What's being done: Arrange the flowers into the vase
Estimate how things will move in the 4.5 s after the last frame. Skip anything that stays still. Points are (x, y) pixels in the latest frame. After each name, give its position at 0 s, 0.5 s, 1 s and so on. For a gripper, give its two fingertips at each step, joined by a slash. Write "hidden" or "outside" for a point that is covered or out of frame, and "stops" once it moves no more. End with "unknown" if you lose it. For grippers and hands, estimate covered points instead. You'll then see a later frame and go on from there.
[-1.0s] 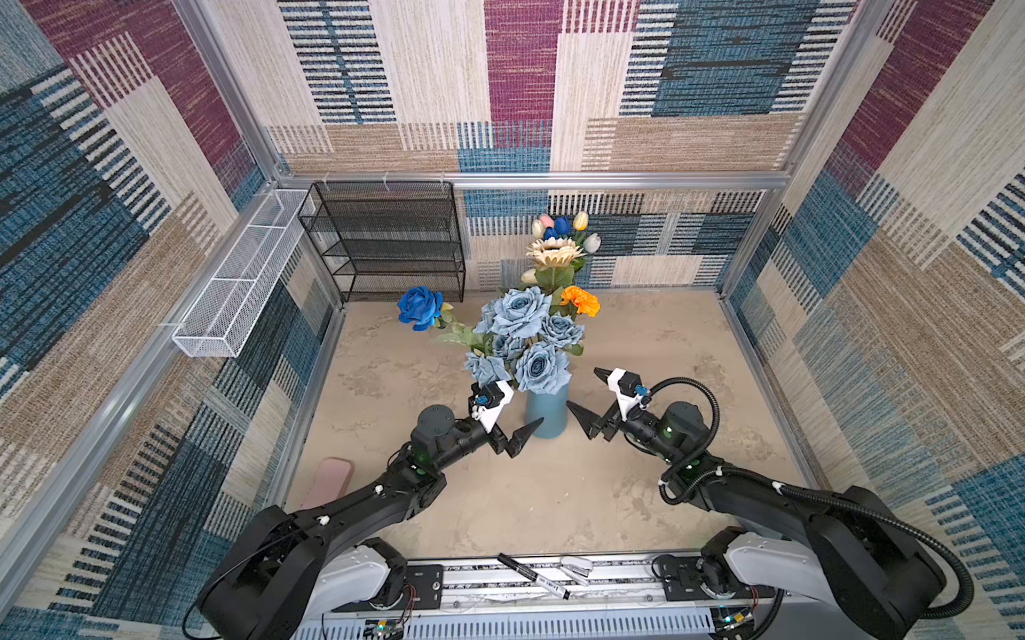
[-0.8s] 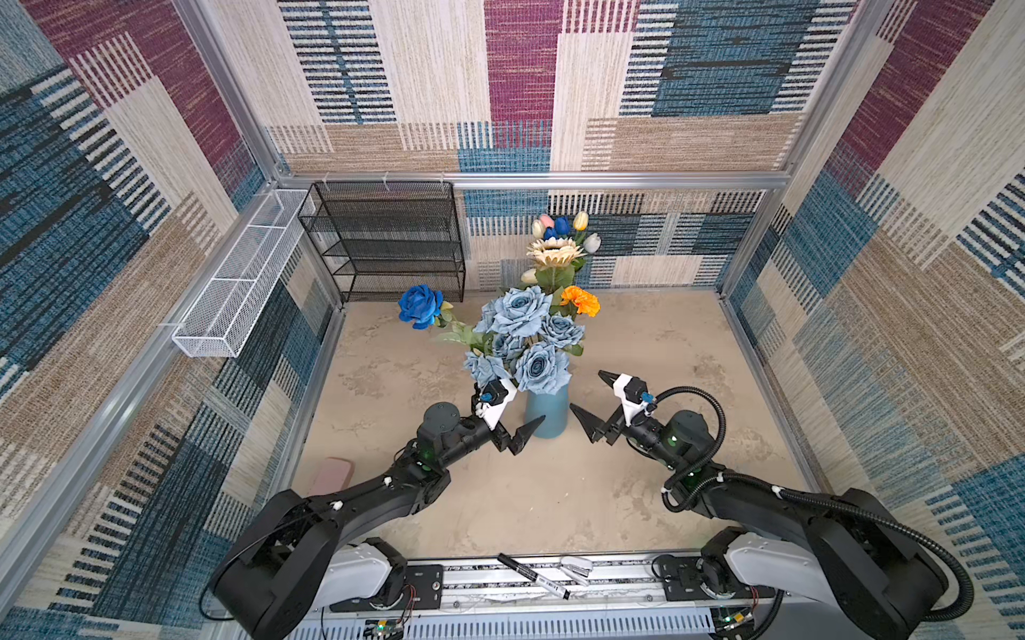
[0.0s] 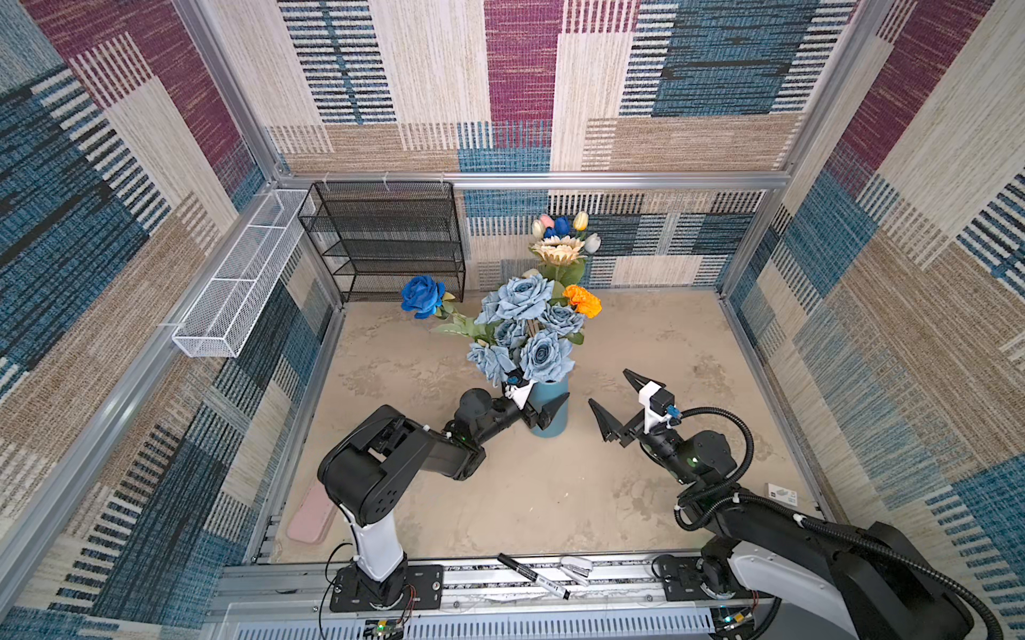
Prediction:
teal vase with bouquet: (546, 390) (537, 374) (509, 333) (495, 307) (490, 301) stops
robot's left gripper: (542, 364)/(567, 393) (544, 362)/(567, 390) (503, 311)/(529, 332) (486, 285)/(513, 302) (478, 288)/(508, 306) (462, 301)/(494, 318) (442, 339)/(482, 354) (379, 386)/(423, 381) (389, 397)/(431, 396) (399, 394)/(440, 398)
robot's right gripper: (590, 400)/(623, 372) (592, 398)/(626, 371) (593, 396)/(628, 370) (600, 395)/(637, 369) (602, 394)/(638, 368) (601, 393)/(637, 366) (628, 359)/(674, 354) (689, 376)/(735, 389) (670, 382)/(717, 383) (653, 389)/(696, 384)

